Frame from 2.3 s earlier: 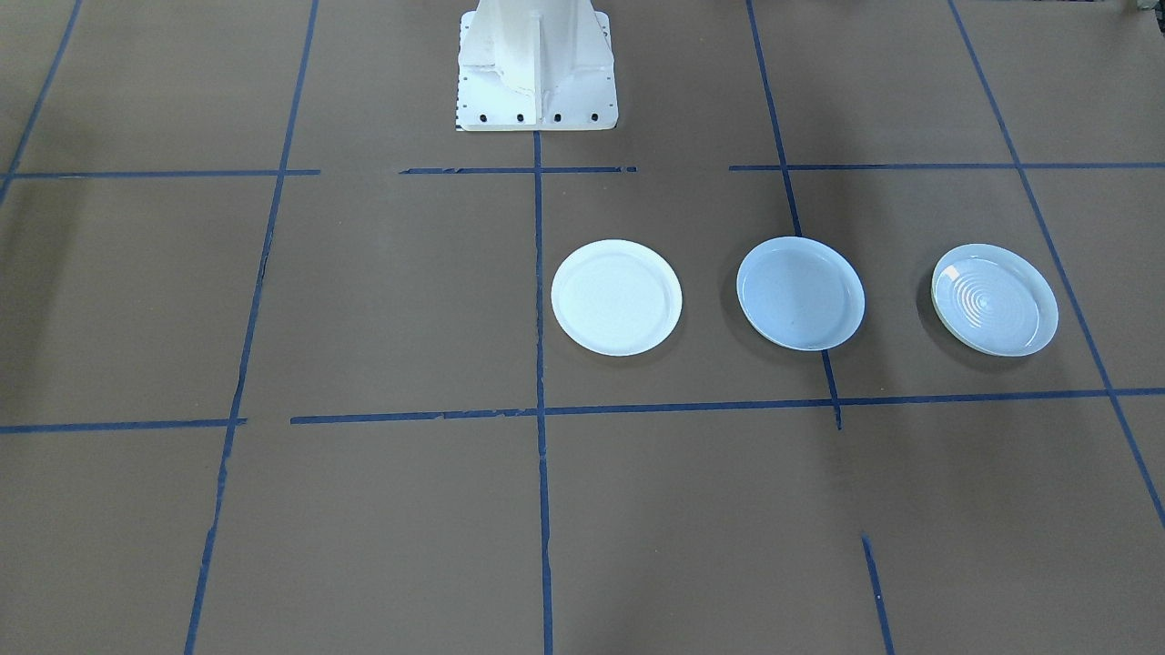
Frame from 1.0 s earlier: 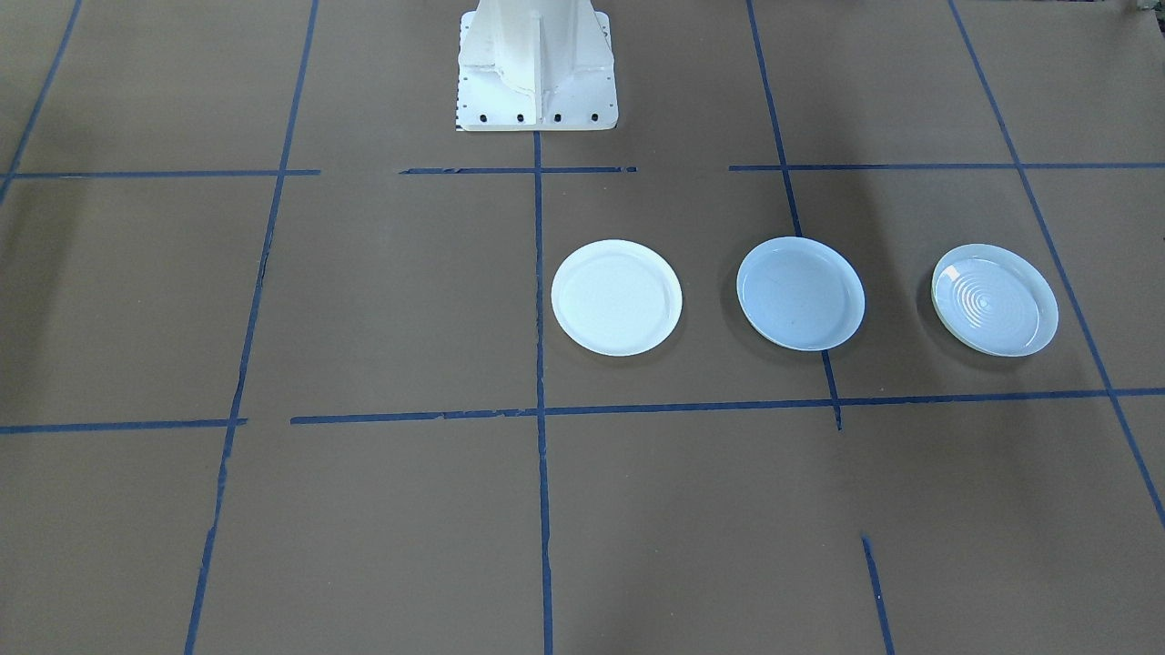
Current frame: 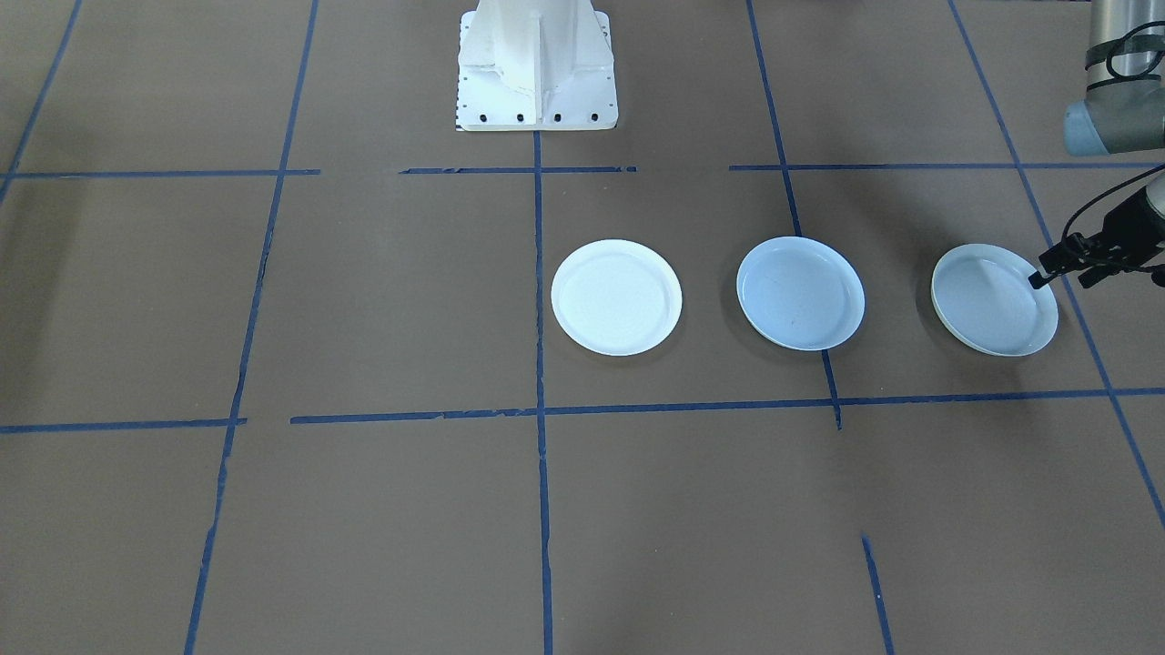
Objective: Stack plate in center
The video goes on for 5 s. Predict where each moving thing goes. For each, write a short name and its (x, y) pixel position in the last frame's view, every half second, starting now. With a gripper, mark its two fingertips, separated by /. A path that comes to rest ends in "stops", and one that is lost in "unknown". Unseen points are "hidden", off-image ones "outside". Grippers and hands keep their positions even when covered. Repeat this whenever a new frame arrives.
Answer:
light blue plate: (994, 300) (994, 300) (990, 292) (985, 282) (968, 276) (893, 285) (835, 291) (819, 292) (804, 293) stops
black robot gripper: (1034, 282)/(1083, 282) (1026, 287)/(1068, 287) (1027, 280)/(1057, 281) (1030, 272)/(1046, 273) (1018, 266)/(1024, 268) (943, 270)/(949, 272) (876, 271)/(886, 273) (833, 265)/(859, 265) (789, 259)/(831, 258) (743, 267)/(787, 264) (697, 278)/(738, 272)

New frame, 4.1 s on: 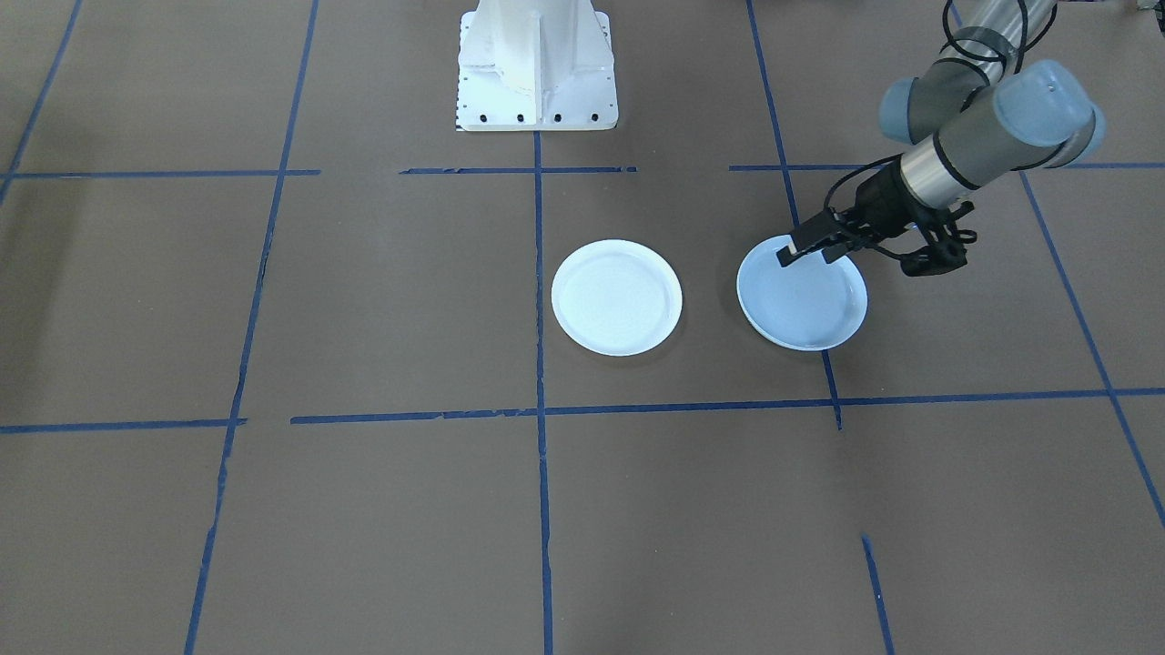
white plate: (615, 297) (615, 297) (615, 297) (615, 297) (620, 296) (656, 286) (692, 275) (732, 267) (778, 261) (806, 262) (809, 274)
black robot gripper: (781, 258)/(826, 257) (735, 269)/(778, 265) (689, 280)/(729, 274) (658, 287)/(688, 282) (673, 282)/(679, 284) (712, 273)/(717, 275) (751, 263)/(756, 265) (792, 257)/(797, 259) (836, 254)/(841, 256) (862, 256)/(867, 257) (864, 260)/(874, 263)

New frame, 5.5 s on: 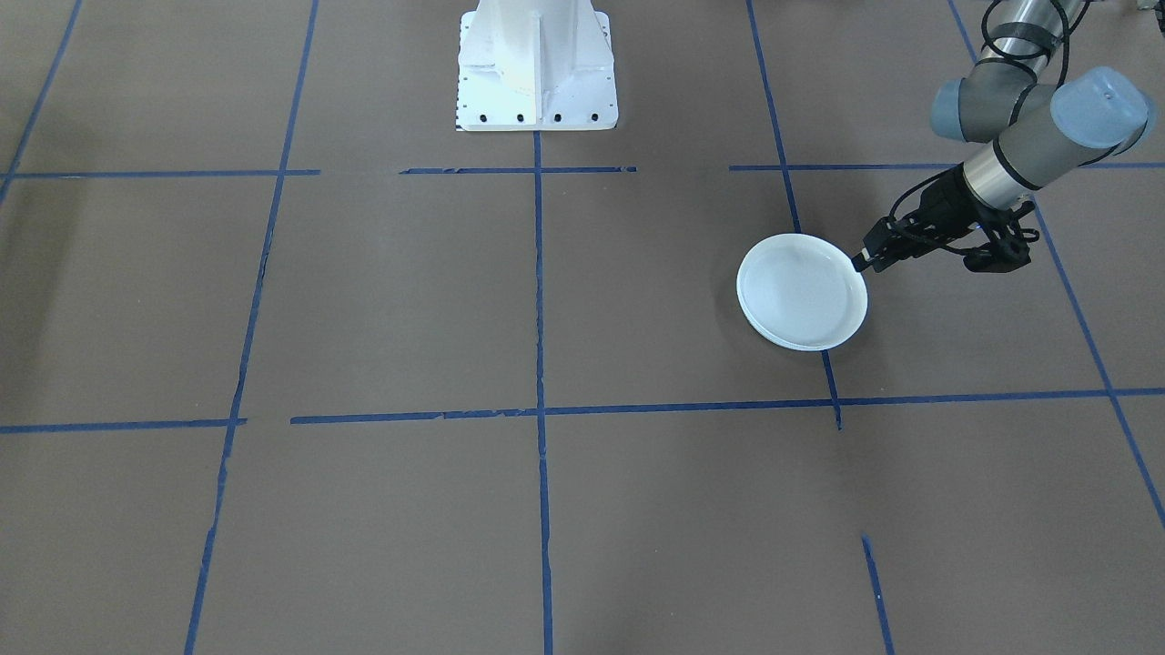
black robot gripper: (856, 264)/(876, 267) (916, 260)/(954, 263) (1010, 253)/(1044, 257) (1123, 246)/(1139, 250) outside outside outside outside outside outside outside

